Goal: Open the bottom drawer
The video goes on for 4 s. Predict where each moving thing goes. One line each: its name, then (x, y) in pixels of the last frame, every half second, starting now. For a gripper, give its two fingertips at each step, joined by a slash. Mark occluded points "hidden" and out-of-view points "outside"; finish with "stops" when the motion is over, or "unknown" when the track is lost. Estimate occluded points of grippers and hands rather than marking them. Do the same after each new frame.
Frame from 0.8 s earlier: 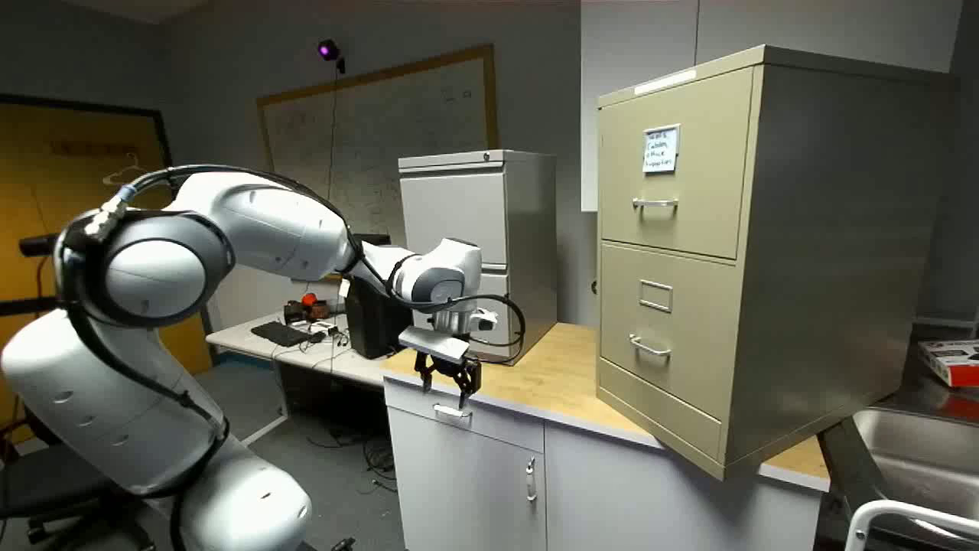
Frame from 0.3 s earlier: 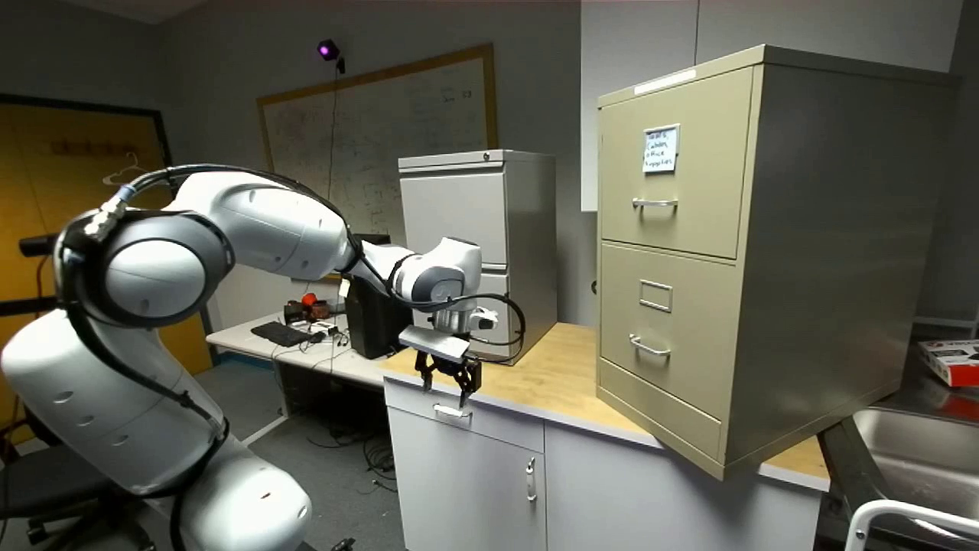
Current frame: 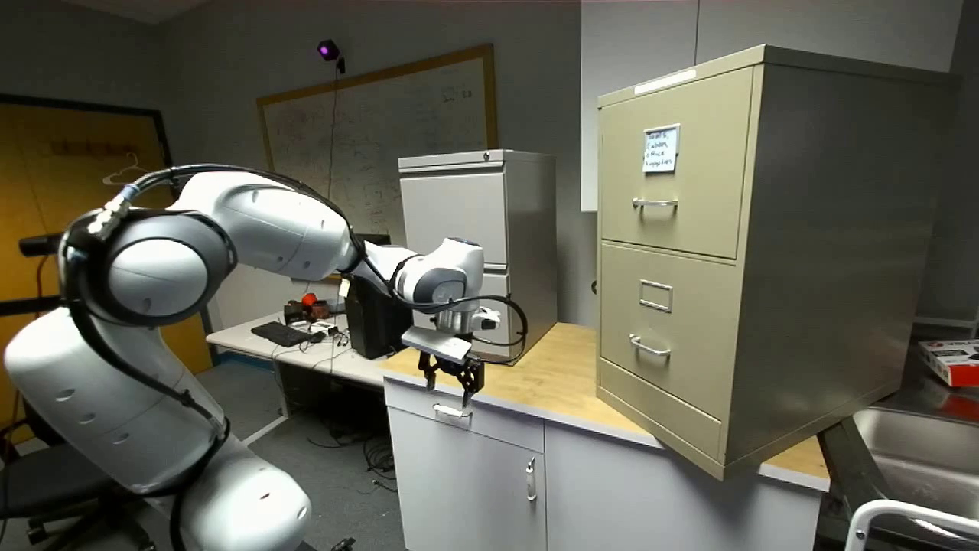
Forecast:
gripper: (465, 404)/(432, 390) (508, 378)/(476, 364) (561, 355)/(530, 334) (600, 358)/(571, 330) (629, 358)/(602, 325) (652, 368)/(627, 334) (672, 367)/(648, 331) (666, 380)/(647, 344) (657, 371)/(645, 346)

